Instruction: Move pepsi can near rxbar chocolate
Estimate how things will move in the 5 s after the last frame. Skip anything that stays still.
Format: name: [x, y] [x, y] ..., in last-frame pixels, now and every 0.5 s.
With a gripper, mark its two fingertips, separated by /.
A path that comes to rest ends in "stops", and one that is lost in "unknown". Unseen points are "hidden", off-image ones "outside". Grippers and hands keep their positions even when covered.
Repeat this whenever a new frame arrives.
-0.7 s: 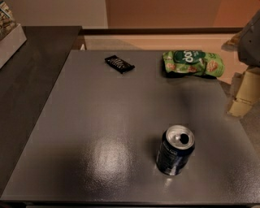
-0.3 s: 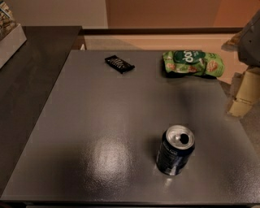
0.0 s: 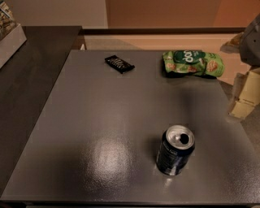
dark blue Pepsi can: [175, 150] [175, 150] [175, 150] [175, 150] [175, 150] [174, 147] [172, 137] [160, 115] [149, 92] [138, 77] [127, 68]
robot gripper with beige fingers: [221, 49]/[230, 120] [209, 61]/[226, 139] [192, 77]/[214, 161] [174, 93]/[200, 183] [166, 113]/[184, 180] [161, 125]/[171, 165] [162, 116]/[167, 150] [154, 95]/[153, 124] [147, 74]/[138, 98] [136, 60]/[126, 80] [125, 52]/[114, 70]

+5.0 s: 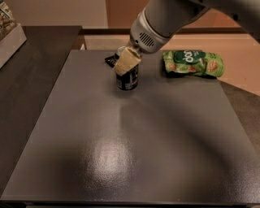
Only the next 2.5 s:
robot gripper with beige fingers: [125, 52]/[114, 70] [122, 50]/[111, 67] [125, 50]/[114, 65] [127, 50]/[117, 65] [128, 50]/[119, 65] [130, 51]/[120, 65]

